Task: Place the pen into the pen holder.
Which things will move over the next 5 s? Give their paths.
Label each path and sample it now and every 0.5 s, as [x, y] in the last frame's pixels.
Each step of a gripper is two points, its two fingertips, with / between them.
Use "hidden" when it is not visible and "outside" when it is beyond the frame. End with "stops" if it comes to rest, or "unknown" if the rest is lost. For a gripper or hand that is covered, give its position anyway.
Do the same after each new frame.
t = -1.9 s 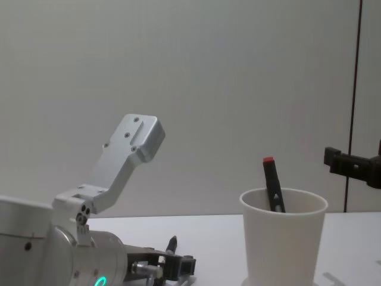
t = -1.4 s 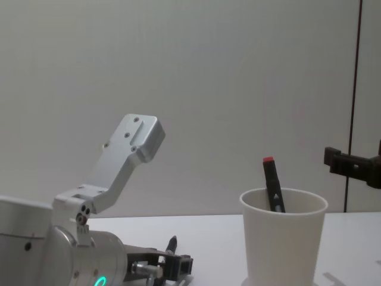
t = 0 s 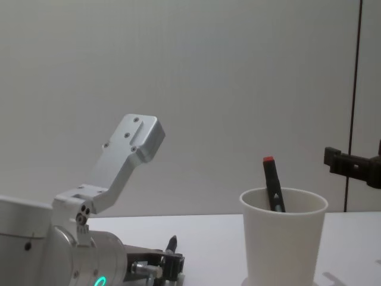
black ballpoint pen: [165, 264] [166, 263] [166, 263] [166, 262] [163, 236] [161, 165] [162, 95] [163, 88] [164, 81] [166, 84] [166, 86]
left gripper: [181, 263]/[159, 257] [176, 262]/[161, 258] [175, 262]/[161, 258] [175, 261]/[161, 258] [172, 236]/[160, 232] [170, 164]/[158, 161] [170, 93]/[158, 92] [171, 86]/[158, 85] [171, 79]/[158, 78] [172, 84]/[160, 83] [172, 86]/[160, 85]
right gripper: [327, 157]/[380, 149] [327, 157]/[380, 149] [327, 157]/[380, 149] [327, 157]/[380, 149] [327, 157]/[380, 150] [327, 157]/[380, 150] [326, 154]/[379, 147] [316, 137]/[369, 137] [307, 120]/[359, 126] [296, 71]/[339, 92] [292, 49]/[328, 84]

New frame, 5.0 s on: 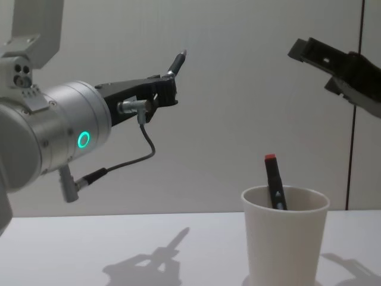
black ballpoint pen: [166, 86] [166, 87] [169, 85] [177, 78] [186, 68] [190, 65] stops
left gripper: [172, 86]/[160, 85] [173, 87]/[160, 86] [176, 84]/[164, 83] [184, 77]/[172, 75] [194, 66]/[182, 64] [198, 63]/[186, 61] stops
right gripper: [292, 49]/[328, 84] [273, 39]/[301, 87] [259, 32]/[279, 88] [249, 19]/[262, 80] [242, 3]/[248, 65] [232, 0]/[239, 49] [220, 0]/[240, 39] [208, 0]/[237, 49] [201, 6]/[231, 61] [195, 14]/[224, 71] [188, 19]/[216, 76]

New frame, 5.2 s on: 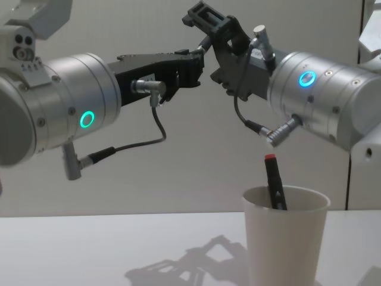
black ballpoint pen: [191, 64] [191, 64] [191, 64] [191, 64] [191, 64] [191, 64] [191, 65] [191, 66] [193, 65] [212, 49] [262, 34]
left gripper: [199, 62]/[187, 60] [199, 62]/[187, 60] [199, 62]/[187, 60] [199, 62]/[187, 60] [199, 62]/[187, 60] [200, 62]/[187, 60] [200, 62]/[187, 60] [204, 62]/[182, 60] [212, 60]/[169, 58] [220, 60]/[162, 58] [227, 62]/[165, 60]
right gripper: [185, 20]/[213, 76] [179, 11]/[206, 70] [178, 13]/[205, 71] [176, 15]/[204, 73] [179, 24]/[201, 68] [182, 31]/[199, 63] [186, 37]/[197, 58] [188, 41]/[196, 55] [190, 39]/[198, 54] [211, 24]/[220, 38] [264, 7]/[274, 21]

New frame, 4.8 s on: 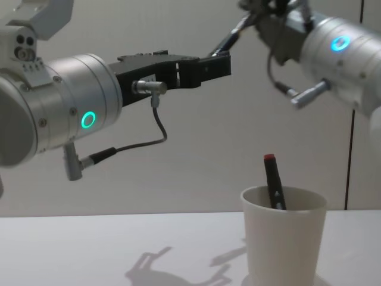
black ballpoint pen: [239, 29] [298, 40] [357, 51] [346, 52] [316, 50] [277, 77] [280, 113] [269, 147] [267, 177] [264, 208] [264, 214]
right gripper: [241, 4]/[251, 17] [299, 13]/[309, 26] [357, 23]/[367, 36] [340, 19]/[353, 28] [304, 12]/[321, 17] [259, 46]/[284, 52] [261, 85]/[285, 88] [250, 102]/[279, 104] [238, 107]/[283, 105] [225, 111]/[287, 106] [223, 112]/[288, 106]

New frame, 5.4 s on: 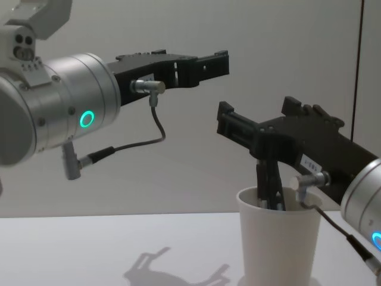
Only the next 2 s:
left gripper: [226, 62]/[163, 60] [221, 73]/[161, 68] [201, 120]/[144, 106] [189, 148]/[133, 128] [189, 148]/[133, 129]
right gripper: [223, 113]/[288, 107] [228, 116]/[293, 110] [288, 141]/[347, 134] [326, 157]/[380, 149] [327, 157]/[380, 150]

